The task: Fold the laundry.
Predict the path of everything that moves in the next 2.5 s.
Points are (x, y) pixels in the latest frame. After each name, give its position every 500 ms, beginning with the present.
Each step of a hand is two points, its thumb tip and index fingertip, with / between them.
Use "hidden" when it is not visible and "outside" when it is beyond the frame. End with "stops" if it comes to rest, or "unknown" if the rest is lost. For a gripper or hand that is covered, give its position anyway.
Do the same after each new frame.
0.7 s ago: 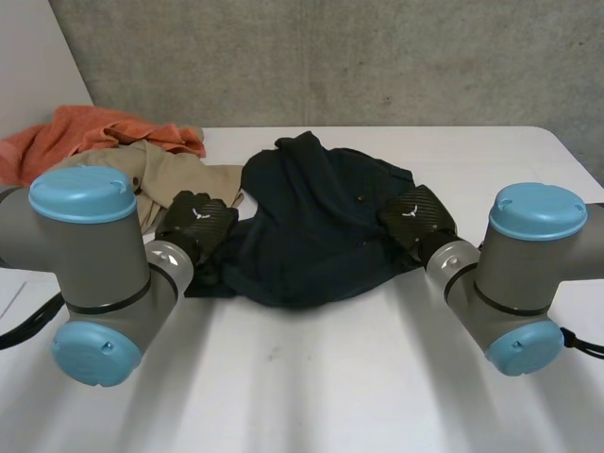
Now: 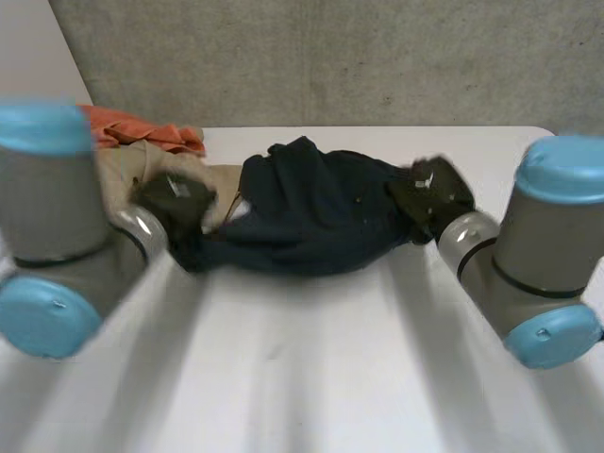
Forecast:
dark navy shorts: (307, 212) (297, 208) (330, 247) (330, 247) (323, 231) (327, 221)
left black robot hand: (192, 238)/(211, 201) outside (201, 117)/(201, 26) (237, 352)/(264, 300) (236, 335)/(260, 272) (240, 287)/(261, 236)
right black robot hand: (415, 230)/(389, 192) (426, 71)/(408, 24) (397, 132)/(390, 66) (462, 294)/(424, 246) (437, 289)/(406, 237) (423, 258)/(395, 216)

